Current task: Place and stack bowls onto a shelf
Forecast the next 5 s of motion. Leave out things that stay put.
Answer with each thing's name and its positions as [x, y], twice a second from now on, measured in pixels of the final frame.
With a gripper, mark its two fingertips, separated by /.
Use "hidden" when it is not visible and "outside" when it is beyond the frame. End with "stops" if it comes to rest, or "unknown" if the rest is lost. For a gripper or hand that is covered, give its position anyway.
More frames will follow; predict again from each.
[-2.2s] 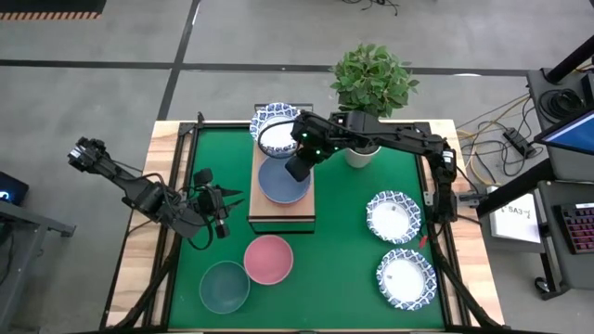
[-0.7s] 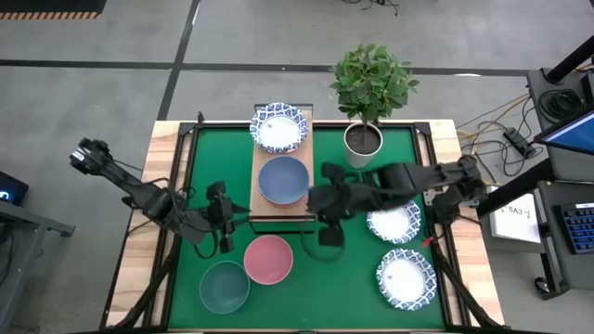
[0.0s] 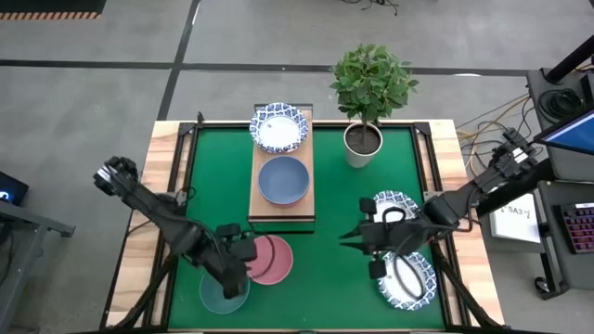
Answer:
teal bowl: [225, 288] [225, 288] [225, 287] [224, 285] [229, 277] [251, 252] [263, 221] [275, 191] [282, 174] stops
robot's left gripper: [250, 262]/[251, 268] [233, 295]/[235, 308] [234, 299]/[237, 311] [234, 308]/[234, 309] [227, 306]/[227, 306] [257, 276]/[257, 276] [281, 211]/[281, 211] [282, 193]/[282, 193] [278, 198]/[278, 198] [277, 196]/[277, 199] [278, 192]/[276, 204]

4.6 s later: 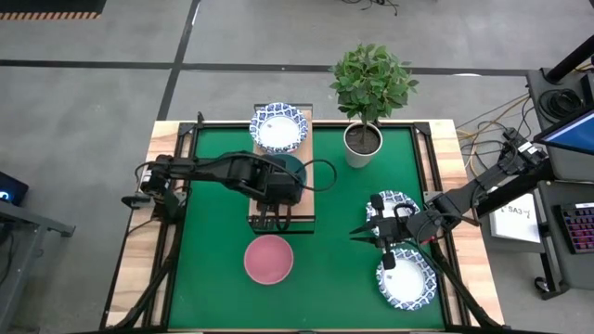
robot's left gripper: [278, 195]/[277, 200] [277, 190]/[275, 202] [279, 189]/[279, 193] [283, 195]/[284, 198] [280, 202]/[281, 204] [263, 248]/[262, 251] [266, 285]/[266, 292] [269, 280]/[269, 292] [267, 275]/[268, 286] [268, 283]/[268, 283] [269, 302]/[268, 302]

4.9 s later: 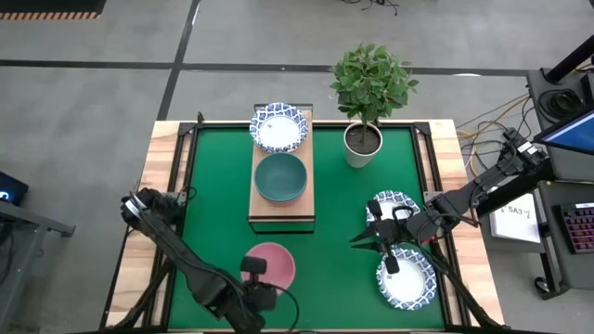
pink bowl: [268, 269] [272, 235] [280, 189] [283, 167] [282, 170] stops
robot's left gripper: [268, 296]/[268, 296] [268, 279]/[268, 279] [279, 210]/[279, 210] [282, 189]/[282, 189] [280, 194]/[280, 195] [281, 192]/[281, 196] [276, 186]/[275, 194] [279, 190]/[278, 192] [280, 192]/[280, 192] [283, 196]/[283, 196] [281, 212]/[281, 212]
robot's right gripper: [351, 246]/[350, 243] [351, 246]/[350, 243] [351, 246]/[350, 243] [351, 246]/[350, 243] [351, 246]/[350, 243] [351, 246]/[350, 243] [351, 246]/[350, 243] [351, 245]/[350, 242] [350, 245]/[350, 242] [349, 242]/[349, 239] [367, 216]/[369, 215]

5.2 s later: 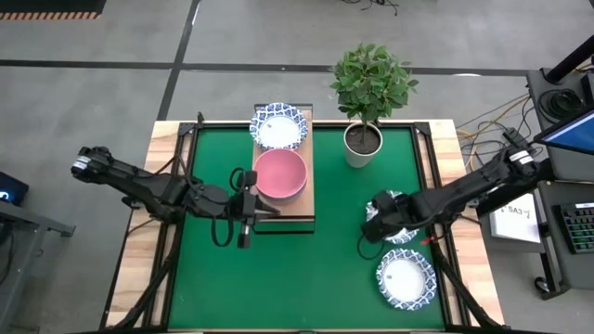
blue and white patterned dish: [394, 217] [393, 217] [378, 226] [331, 253] [323, 258] [315, 263] [299, 257] [279, 204] [274, 130] [275, 117] [275, 114]
robot's left gripper: [280, 212]/[280, 212] [280, 211]/[280, 211] [281, 213]/[281, 213] [287, 234]/[287, 237] [298, 272]/[291, 285] [301, 282]/[300, 282] [285, 285]/[285, 285] [268, 232]/[268, 232] [270, 141]/[270, 141] [275, 131]/[275, 131] [275, 123]/[275, 125]
robot's right gripper: [374, 221]/[376, 220] [367, 229]/[373, 224] [367, 235]/[367, 235] [340, 274]/[340, 274] [329, 284]/[329, 283] [329, 285]/[328, 282] [344, 284]/[337, 269] [358, 275]/[349, 260] [358, 274]/[350, 260] [357, 266]/[349, 252] [356, 266]/[349, 251]

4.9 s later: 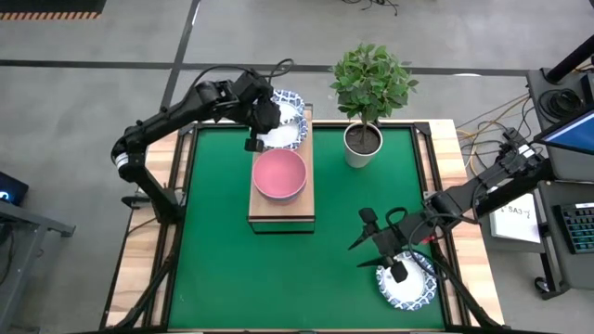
blue and white patterned dish: [275, 111] [278, 124] stops
blue and white patterned dish: [407, 279] [407, 279] [407, 279] [407, 279] [407, 279] [407, 279] [400, 279] [369, 276] [337, 273] [315, 272] [306, 270]
robot's left gripper: [276, 125]/[276, 126] [277, 120]/[276, 129] [271, 120]/[270, 132] [252, 138]/[253, 148] [253, 172]/[254, 181] [260, 193]/[261, 203] [263, 196]/[264, 206] [265, 199]/[265, 209] [270, 237]/[267, 249] [287, 257]/[283, 272] [295, 259]/[291, 274]
robot's right gripper: [356, 266]/[349, 251] [356, 266]/[349, 251] [356, 266]/[349, 251] [354, 267]/[347, 252] [347, 248]/[346, 235] [362, 269]/[370, 262] [371, 295]/[381, 288] [374, 287]/[380, 282] [356, 286]/[356, 286] [326, 286]/[326, 286] [323, 287]/[323, 287]

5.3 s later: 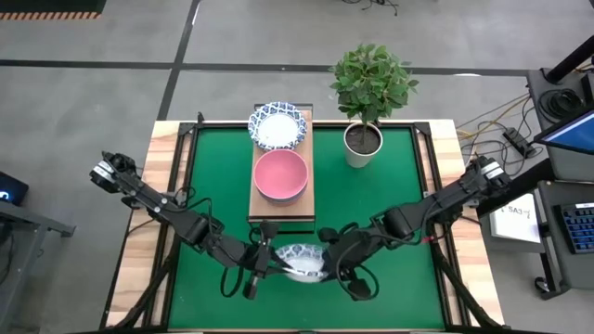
blue and white patterned dish: [303, 263] [290, 258] [276, 189] [263, 102] [271, 109] [276, 121] stops
robot's left gripper: [293, 267]/[292, 268] [276, 280]/[276, 280] [254, 178]/[254, 178] [262, 117]/[262, 117] [272, 115]/[272, 117] [276, 116]/[276, 121] [277, 116]/[278, 131] [276, 158]/[276, 171] [254, 180]/[254, 186] [232, 180]/[232, 185] [224, 181]/[224, 186]
robot's right gripper: [320, 282]/[319, 279] [335, 272]/[329, 261] [354, 262]/[346, 250] [356, 262]/[349, 251] [369, 255]/[362, 244] [368, 255]/[361, 244] [368, 255]/[361, 244] [366, 247]/[360, 236] [369, 210]/[366, 201] [377, 211]/[375, 204] [384, 210]/[382, 205]

